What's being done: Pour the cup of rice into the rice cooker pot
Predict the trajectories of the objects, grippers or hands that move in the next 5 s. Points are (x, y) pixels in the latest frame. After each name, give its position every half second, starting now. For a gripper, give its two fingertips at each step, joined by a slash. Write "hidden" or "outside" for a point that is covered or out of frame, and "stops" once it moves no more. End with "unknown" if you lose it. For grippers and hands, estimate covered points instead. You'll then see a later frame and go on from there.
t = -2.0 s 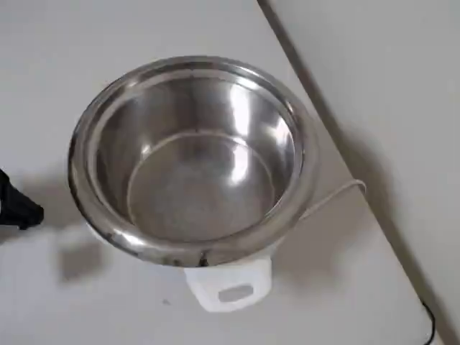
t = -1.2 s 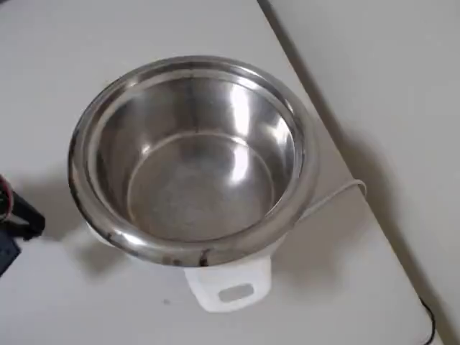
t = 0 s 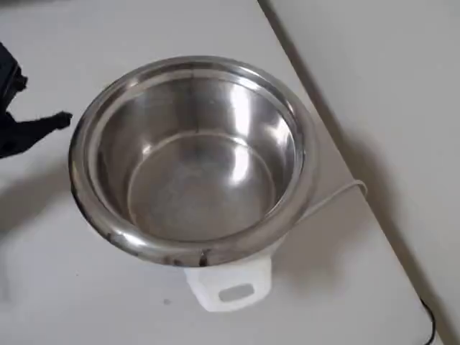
translucent plastic cup: hidden hidden hidden hidden hidden hidden hidden hidden (132, 29) (140, 22) (152, 10)
white rice: hidden hidden hidden hidden hidden hidden hidden hidden (133, 33) (141, 27) (153, 16)
black robot gripper: (70, 119)/(26, 83) (91, 130)/(56, 92) (111, 142)/(85, 100) (131, 154)/(115, 109) (137, 155)/(122, 112) (143, 156)/(128, 114) (147, 152)/(130, 119) (151, 118)/(127, 90) (158, 66)/(124, 37) (169, 43)/(136, 11) (183, 40)/(160, 3)

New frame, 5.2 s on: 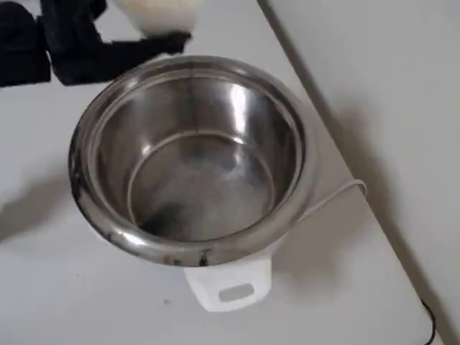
translucent plastic cup: (157, 6) (168, 26) (178, 46) (189, 65) hidden hidden hidden hidden hidden hidden hidden
white rice: (158, 12) (171, 71) (184, 130) (196, 188) (198, 190) stops
black robot gripper: (189, 38)/(170, 0) (196, 46)/(186, 16) (203, 55)/(202, 32) (210, 63)/(218, 47) (180, 37)/(175, 28) (149, 11)/(132, 8) (136, 33)/(114, 26) (133, 87)/(113, 70) (130, 140)/(112, 113) (119, 140)/(99, 102) (107, 127)/(84, 76)

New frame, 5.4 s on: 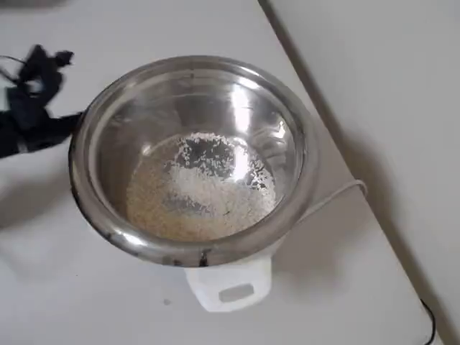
black robot gripper: (97, 116)/(71, 56) (61, 147)/(63, 163) (52, 174)/(53, 187) (44, 202)/(43, 211) (37, 224)/(34, 231) stops

